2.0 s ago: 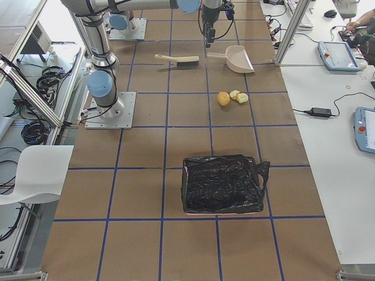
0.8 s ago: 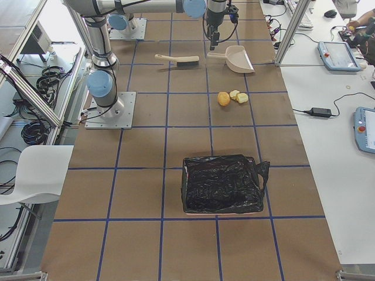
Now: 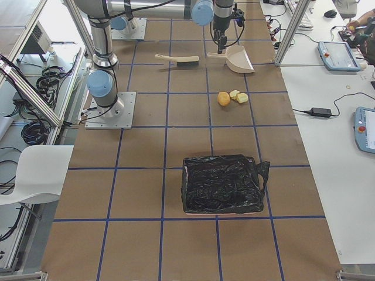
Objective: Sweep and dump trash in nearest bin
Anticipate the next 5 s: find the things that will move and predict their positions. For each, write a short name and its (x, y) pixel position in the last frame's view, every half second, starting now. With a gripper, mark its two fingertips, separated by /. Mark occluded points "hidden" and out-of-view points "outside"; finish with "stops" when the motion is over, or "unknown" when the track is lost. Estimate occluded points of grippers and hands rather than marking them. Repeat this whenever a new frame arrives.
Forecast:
robot's left gripper: outside/(181, 1) outside/(163, 8) (167, 21)/(166, 32) (162, 35)/(162, 45) (164, 47)/(162, 56) (166, 54)/(164, 63) (166, 54)/(165, 63) (165, 55)/(164, 64) (164, 57)/(163, 63) (164, 59)/(164, 62) (164, 54)/(163, 57)

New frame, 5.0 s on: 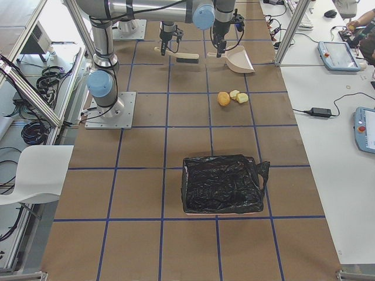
robot's left gripper: (164, 53)/(163, 56) (166, 39)/(165, 42) (174, 19)/(174, 22) (181, 1)/(180, 4) outside stops
robot's right gripper: (215, 45)/(218, 57) (215, 44)/(218, 56) (213, 45)/(216, 57) (212, 45)/(216, 56) (212, 45)/(216, 55) (211, 46)/(215, 55) (211, 49)/(215, 58) (212, 53)/(215, 62) (213, 54)/(216, 62) (213, 55)/(216, 61) (215, 57)/(216, 61)

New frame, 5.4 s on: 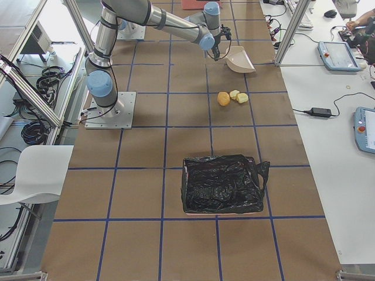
beige hand brush: hidden hidden hidden hidden hidden hidden (203, 20) (206, 37) (208, 54) (211, 71) (209, 81)
beige dustpan: (237, 59) (242, 62) (246, 65) (248, 71) (241, 88) (234, 105) (229, 120) (230, 119) (231, 118) stops
robot's left gripper: outside outside outside outside outside outside/(181, 1) (184, 20)/(184, 22) (188, 46)/(189, 48) (194, 67)/(196, 70) (193, 79)/(196, 82) (191, 91)/(194, 93)
robot's right gripper: (215, 57)/(216, 60) (216, 55)/(218, 59) (222, 60)/(224, 63) (228, 72)/(232, 75) (227, 96)/(232, 99) (225, 119)/(232, 121) (229, 134)/(236, 135) (232, 136)/(238, 136) (234, 131)/(240, 131) stops

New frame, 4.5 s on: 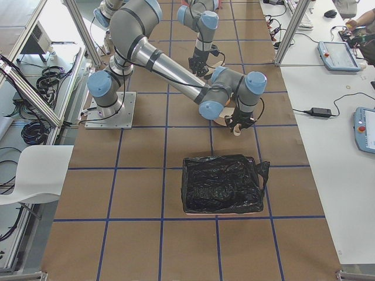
beige hand brush: (211, 70) (209, 80) (207, 89) (209, 90) (209, 90) (210, 92) (211, 96) (210, 88) (211, 80) (217, 83) (224, 86)
orange potato-shaped item: (223, 99) (223, 99) (223, 99) (224, 99) (224, 100) (229, 102) (234, 105) stops
robot's left gripper: (193, 78)/(196, 81) (192, 90)/(195, 92) (190, 95)/(192, 97) (189, 96)/(192, 99) (190, 96)/(192, 99) (190, 95)/(191, 98) (192, 93)/(191, 96) (190, 88)/(189, 91) (194, 74)/(195, 77) (210, 82)/(213, 85) (210, 88)/(211, 91)

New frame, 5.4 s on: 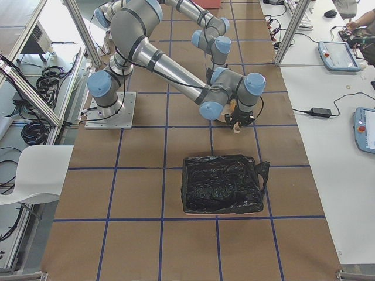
beige hand brush: (230, 89) (225, 93) (223, 93) (222, 85) (222, 78) (210, 69) (196, 60) (187, 55) (187, 57) stops
beige dustpan: (232, 115) (232, 115) (232, 115) (233, 115) (233, 115) (234, 117) (235, 119) (233, 126) (226, 148) (222, 169) (219, 189)
orange potato-shaped item: (234, 106) (231, 109) (229, 111) (229, 110) (229, 110) hidden hidden hidden (213, 158) (211, 170) (208, 190)
small yellow food chunk: hidden hidden (231, 106) (231, 106) (231, 106) hidden hidden hidden (224, 148) (222, 160) (218, 181)
large yellow food chunk: hidden hidden hidden hidden hidden hidden hidden (242, 123) (233, 147) (228, 168) (225, 188)
robot's left gripper: (207, 94)/(207, 97) (207, 94)/(206, 97) (209, 90)/(206, 92) (204, 86)/(202, 89) (204, 79)/(204, 82) (185, 57)/(185, 60) (169, 51)/(169, 54) (169, 51)/(169, 54) (170, 53)/(169, 56) (171, 57)/(170, 59) (170, 57)/(170, 60)
robot's right gripper: (232, 128)/(238, 128) (232, 128)/(238, 128) (232, 128)/(238, 128) (231, 128)/(237, 128) (231, 129)/(237, 129) (233, 129)/(239, 130) (231, 130)/(238, 131) (216, 144)/(223, 147) (198, 170)/(205, 174) (189, 195)/(196, 200) (188, 212)/(196, 217)

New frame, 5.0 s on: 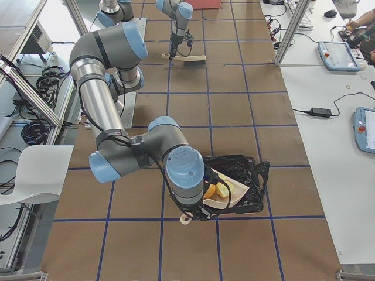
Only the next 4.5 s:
beige dustpan: (219, 190) (219, 190) (219, 189) (219, 189) (221, 178) (225, 160) (235, 124) (242, 94) (243, 82) (244, 69)
orange potato-shaped item: (208, 191) (206, 187) (203, 183) (201, 179) (201, 183) (201, 186) stops
small yellow food chunk: (218, 181) hidden hidden hidden hidden (209, 174) stops
large yellow food chunk: (224, 188) hidden hidden hidden hidden hidden hidden (218, 170) stops
robot's left gripper: (170, 57)/(170, 60) (171, 55)/(171, 62) (178, 50)/(177, 58) (190, 33)/(188, 40) (196, 8)/(193, 15) outside/(193, 4) outside/(193, 0) outside outside outside
robot's right gripper: (188, 213)/(196, 218) (193, 217)/(202, 221) (203, 215)/(212, 217) (212, 211)/(222, 212) (216, 205)/(226, 206) (215, 174)/(225, 175) (219, 127)/(228, 128) (227, 95)/(234, 97) (223, 76)/(228, 79) (222, 66)/(226, 68)

